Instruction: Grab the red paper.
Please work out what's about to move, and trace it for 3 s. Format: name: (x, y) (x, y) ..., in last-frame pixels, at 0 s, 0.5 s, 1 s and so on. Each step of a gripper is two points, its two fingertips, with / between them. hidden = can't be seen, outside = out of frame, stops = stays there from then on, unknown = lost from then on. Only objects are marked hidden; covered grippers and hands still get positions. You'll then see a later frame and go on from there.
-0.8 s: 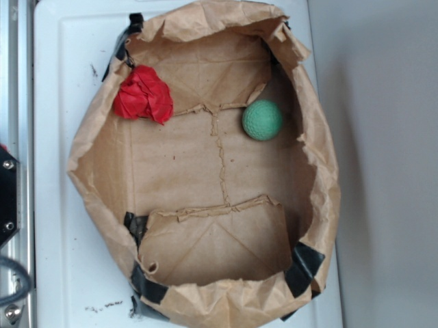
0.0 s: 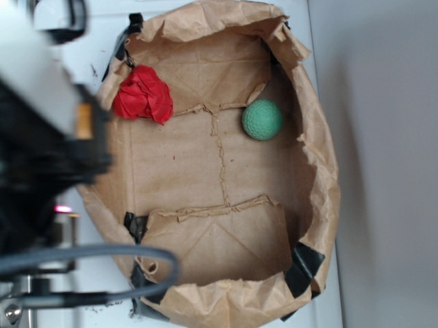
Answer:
robot's right gripper: (64, 136)/(53, 242) (208, 139)/(165, 210) (183, 100)/(146, 159) (178, 95)/(142, 154) (173, 87)/(145, 138) (169, 90)/(148, 129) (177, 81)/(154, 125)

